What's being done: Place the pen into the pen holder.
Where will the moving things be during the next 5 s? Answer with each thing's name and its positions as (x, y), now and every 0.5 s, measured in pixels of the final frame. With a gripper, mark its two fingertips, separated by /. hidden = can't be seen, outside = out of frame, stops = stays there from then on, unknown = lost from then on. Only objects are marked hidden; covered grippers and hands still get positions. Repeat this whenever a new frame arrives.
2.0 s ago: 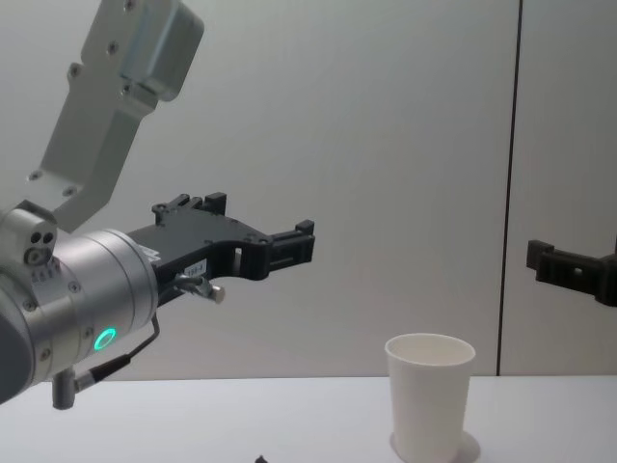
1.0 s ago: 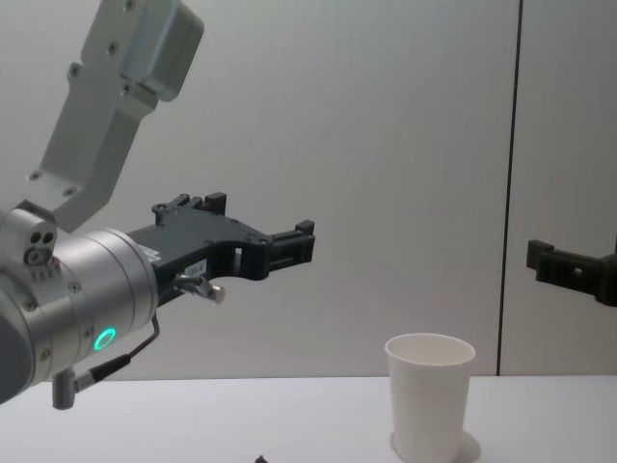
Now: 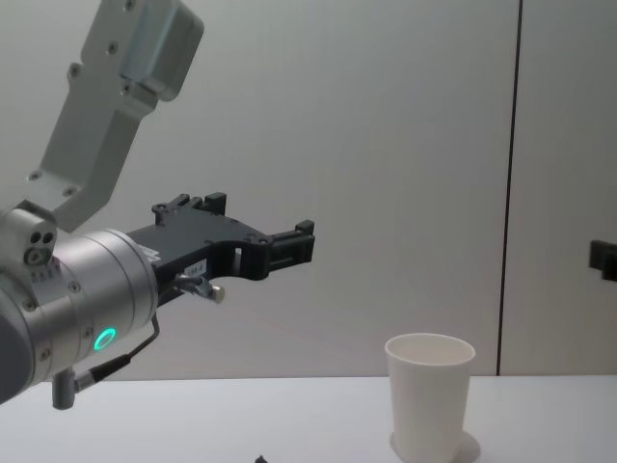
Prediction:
right gripper: (597, 254)/(615, 249) outside outside (612, 338)/(615, 333) (608, 384)/(615, 379) (604, 418)/(615, 412) (595, 435)/(615, 424) (584, 444)/(615, 426) (581, 453)/(613, 434) outside outside

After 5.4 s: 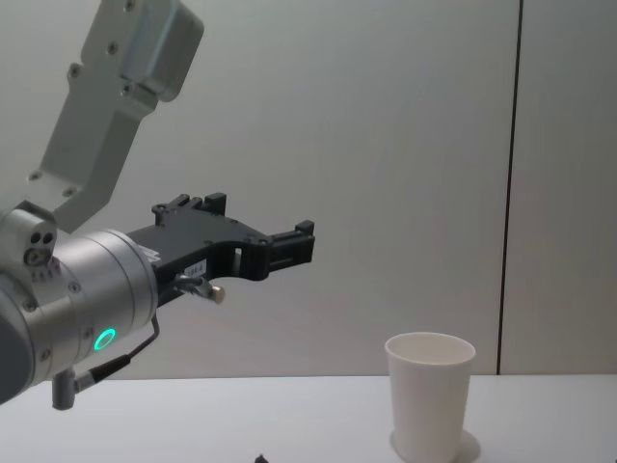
black marker with red ends: hidden hidden (615, 453) (612, 404) (609, 355) (592, 310) (561, 275) (526, 261) (493, 260) (462, 261) (451, 266)
right gripper: outside outside (614, 456)/(615, 453) (606, 400)/(615, 394) (592, 331)/(611, 323) (570, 268)/(592, 260) (541, 230)/(564, 222) (509, 218)/(532, 210) (478, 218)/(500, 211) (448, 220)/(470, 213) (437, 225)/(459, 217)

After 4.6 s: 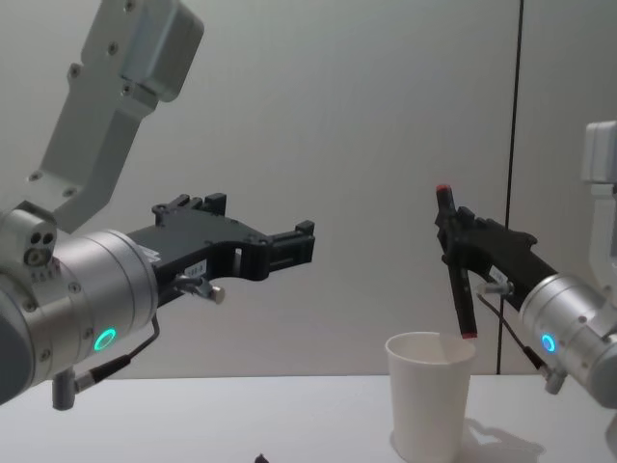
black marker with red ends: (456, 261) (450, 267) (444, 272) (441, 277) (434, 305) (416, 371) stops
right gripper: (443, 221)/(464, 213) (436, 226)/(457, 218) (430, 231)/(451, 224) (425, 235)/(446, 229) (422, 235)/(451, 228) (415, 231)/(462, 225) (407, 231)/(478, 222) (418, 234)/(488, 227) (446, 235)/(513, 231) (481, 233)/(550, 227) (532, 243)/(602, 235)

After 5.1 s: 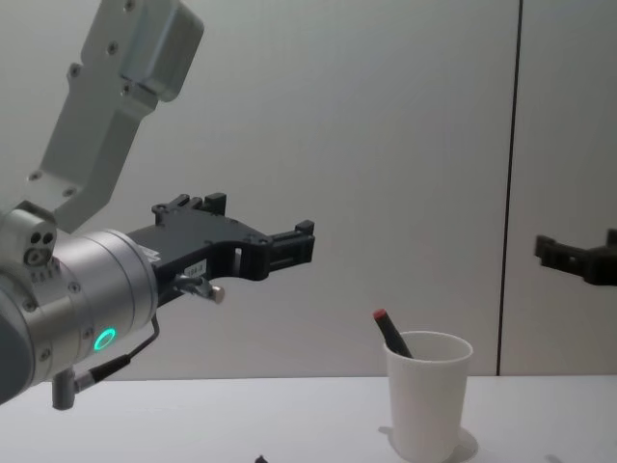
left gripper: (218, 202)/(307, 231) (218, 202)/(307, 231) (218, 202)/(307, 231) (218, 202)/(307, 231) (215, 211)/(304, 239) (203, 258)/(292, 282) (190, 305)/(281, 325) (180, 368)/(273, 381) (185, 414)/(275, 427) (190, 441)/(275, 453) (192, 455)/(273, 461)
right gripper: (543, 246)/(613, 237) (595, 267)/(615, 260) outside outside outside outside outside outside outside outside outside

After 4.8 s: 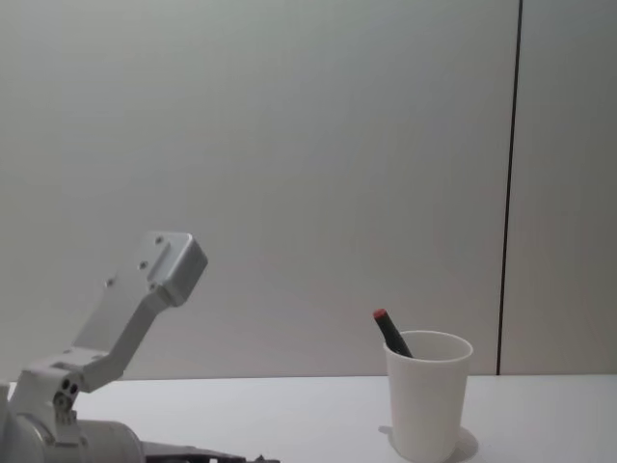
black and clear click pen: (260, 460) (260, 460) (260, 460) (260, 460) (260, 460) (258, 460) (266, 461) (263, 460) (233, 428) (253, 368) (286, 302)
left gripper: (192, 455)/(273, 461) outside outside outside outside outside outside outside (207, 430)/(228, 439) (230, 381)/(250, 389) (258, 319)/(276, 327)

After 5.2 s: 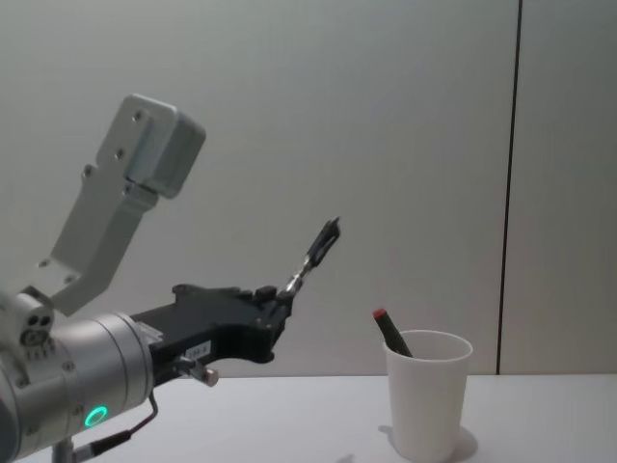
black and clear click pen: (300, 276) (357, 271) (414, 265) (469, 265) (510, 272) (527, 274) (533, 273) stops
left gripper: (269, 294)/(286, 302) (321, 290)/(340, 299) (374, 287)/(393, 296) (423, 289)/(444, 298) (461, 296)/(484, 306) (479, 298)/(502, 307) (485, 297)/(507, 307) stops

